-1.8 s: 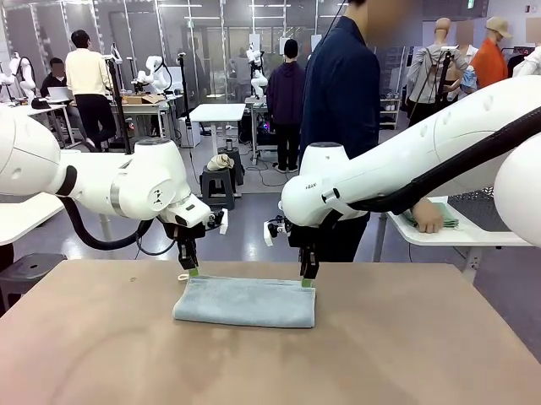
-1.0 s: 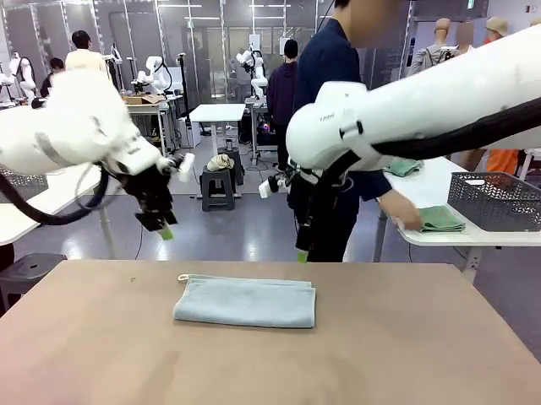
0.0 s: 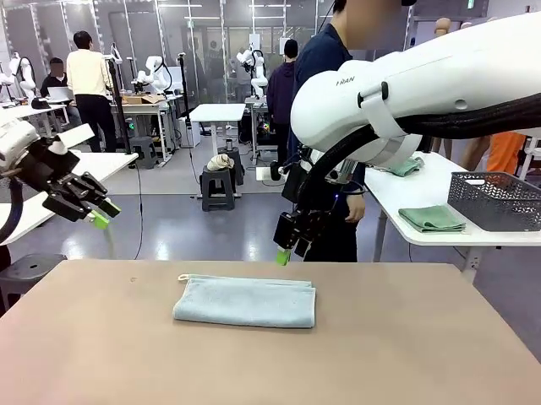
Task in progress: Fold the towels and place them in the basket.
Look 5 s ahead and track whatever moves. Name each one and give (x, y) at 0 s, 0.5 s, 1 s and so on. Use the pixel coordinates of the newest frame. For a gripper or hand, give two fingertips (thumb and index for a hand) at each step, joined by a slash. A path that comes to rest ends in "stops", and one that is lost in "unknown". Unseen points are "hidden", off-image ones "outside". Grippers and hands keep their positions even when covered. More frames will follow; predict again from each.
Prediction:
gray towel: hidden hidden hidden hidden hidden hidden (369, 147) (369, 165) hidden (424, 127) hidden
hand on the left: (361, 214)/(353, 222) (367, 223)/(358, 232) (370, 230)/(359, 239) (372, 231)/(359, 241) outside outside (377, 134)/(380, 141) (391, 154)/(394, 162) (408, 148)/(412, 157) (433, 114)/(438, 121) (406, 146)/(411, 154)
hand on the right: outside outside outside outside outside outside (371, 114)/(376, 113) (374, 132)/(377, 137) outside (402, 103)/(407, 107) outside
robot's right gripper: (298, 256)/(279, 262) (298, 255)/(279, 261) (305, 255)/(281, 258) (313, 285)/(285, 281) (317, 293)/(292, 288) (328, 299)/(303, 296) (322, 303)/(297, 299) (320, 303)/(296, 299) (317, 305)/(297, 301) (308, 303)/(307, 303) (307, 303)/(306, 302)

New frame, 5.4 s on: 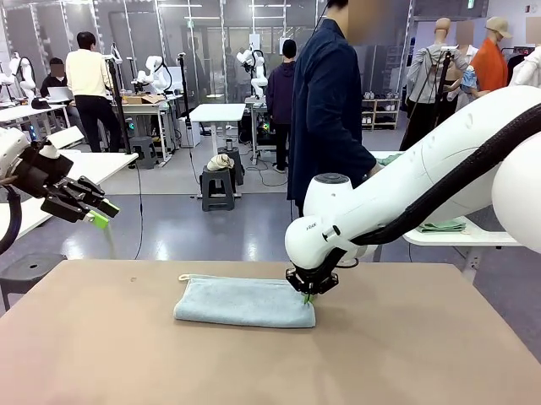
light blue towel: (246, 301) (261, 301) (276, 301) (292, 300) (277, 301) (263, 301) (259, 302) (254, 303) (250, 305) stops
hand on the left: (385, 171)/(390, 181) outside outside outside outside outside outside outside (345, 238)/(331, 245) outside outside
robot's right gripper: (308, 302)/(307, 302) (329, 294)/(328, 294) (348, 292)/(347, 292) (348, 284)/(347, 284) (308, 266)/(306, 267) (265, 275)/(264, 275) (236, 281)/(235, 281) (228, 276)/(227, 276) (238, 280)/(229, 277) (243, 269)/(224, 263) (288, 287)/(264, 278)

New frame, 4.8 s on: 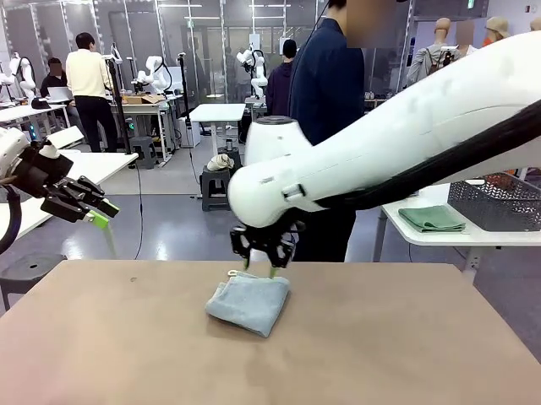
robot's right gripper: (268, 275)/(245, 267) (304, 298)/(280, 289) (305, 299)/(281, 290) (304, 299)/(280, 290) (304, 298)/(280, 288) (296, 300)/(274, 289) (292, 301)/(271, 290) (287, 302)/(267, 292) (284, 303)/(269, 294) (278, 299)/(274, 297) (277, 299)/(275, 298)

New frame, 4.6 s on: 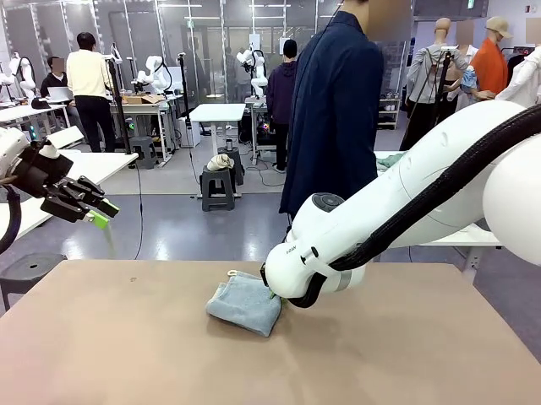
light blue towel: (246, 304) (254, 303) (262, 301) (281, 299) (346, 292) (412, 284) stops
white towel: (395, 166) (395, 166) (395, 166) (395, 166) (395, 166) (395, 166) (395, 166) (395, 166) (398, 156) (392, 148) (343, 169)
green towel: (399, 165) (399, 165) (399, 165) (399, 163) (401, 156) (402, 149) (402, 149) (402, 153) (404, 155) (407, 146) (403, 150)
hand on the left: outside outside outside outside outside (308, 212)/(301, 220) (316, 208)/(310, 216) (323, 206)/(318, 213) (315, 206)/(310, 213) (300, 204)/(296, 212) (285, 192)/(282, 199)
hand on the right: outside outside outside (399, 156)/(407, 153) (401, 143)/(407, 140) (403, 130)/(406, 126) (403, 131)/(406, 127) (400, 141)/(405, 137) (395, 142)/(402, 139) (388, 127)/(393, 123) (344, 144)/(349, 144)
robot's right gripper: (277, 299)/(275, 298) (277, 299)/(275, 298) (277, 299)/(275, 298) (309, 290)/(307, 290) (381, 278)/(380, 278) (428, 272)/(427, 272) (436, 270)/(424, 269) (444, 255)/(428, 254) (480, 222)/(452, 218) (492, 214)/(459, 208) (485, 219)/(453, 214)

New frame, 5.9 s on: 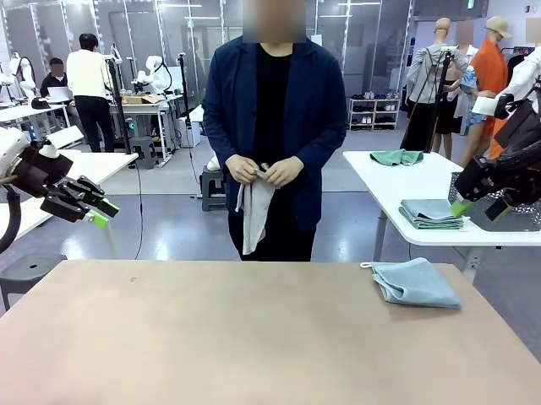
white towel: (256, 208) (254, 210) (253, 213) (247, 259) (238, 331) (232, 345) (240, 328) stops
hand on the left: (258, 169)/(257, 177) (232, 164)/(231, 174) (206, 158)/(205, 171) (185, 188)/(182, 201) (180, 249)/(174, 260) (185, 279)/(183, 291) (196, 269)/(194, 280) (220, 245)/(223, 257) (229, 243)/(231, 254) (226, 258)/(222, 267) (249, 258)/(245, 267)
hand on the right: (265, 175)/(268, 181) (288, 168)/(289, 175) (310, 160)/(311, 170) (322, 185)/(324, 196) (314, 246)/(318, 256) (298, 287)/(303, 291) (303, 277)/(308, 281) (318, 259)/(322, 263) (326, 240)/(328, 244) (324, 228)/(325, 232) outside
robot's left gripper: (106, 224)/(116, 213) (106, 224)/(116, 213) (106, 224)/(116, 213) (106, 224)/(116, 213) (106, 224)/(116, 213) (106, 224)/(116, 213) (106, 224)/(116, 213) (106, 224)/(116, 213) (110, 217)/(121, 205) (137, 214)/(152, 190) (141, 252)/(160, 224)
robot's right gripper: (485, 218)/(454, 213) (485, 218)/(454, 213) (485, 218)/(454, 213) (485, 218)/(454, 213) (485, 218)/(454, 213) (485, 218)/(454, 213) (485, 218)/(454, 213) (485, 218)/(454, 213) (459, 212)/(431, 213) (360, 208)/(343, 225) (317, 242)/(316, 277)

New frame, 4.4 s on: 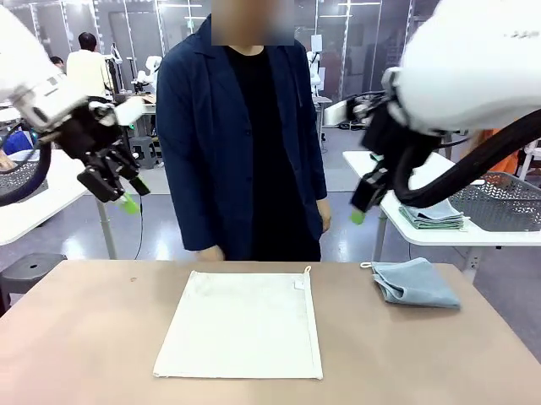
green towel: (397, 158) hidden hidden hidden hidden (397, 158) (396, 157) (391, 156) (383, 161) (382, 166) (384, 170)
hand on the left: (222, 258)/(218, 267) (243, 259)/(238, 267) (276, 256)/(270, 266) outside (370, 233)/(358, 240) outside outside (380, 159)/(372, 170) (385, 146)/(384, 155) (388, 157)/(386, 166) (391, 173)/(386, 184)
hand on the right: (324, 228)/(325, 232) outside outside outside outside outside outside (380, 138)/(385, 134) (377, 135)/(381, 135) outside outside
robot's left gripper: (132, 209)/(145, 190) (144, 243)/(161, 216) (128, 286)/(149, 254) (130, 293)/(149, 258) (129, 297)/(148, 262) (124, 340)/(143, 301) (138, 368)/(153, 328) (148, 381)/(163, 342) (155, 385)/(169, 345) (155, 389)/(169, 349) (154, 391)/(169, 351)
robot's right gripper: (379, 204)/(360, 218) (321, 235)/(316, 269) (311, 259)/(319, 296) (311, 264)/(320, 300) (309, 271)/(318, 308) (309, 296)/(316, 335) (311, 323)/(314, 361) (313, 342)/(314, 382) (317, 353)/(319, 394) (316, 357)/(317, 398) (316, 361)/(317, 402)

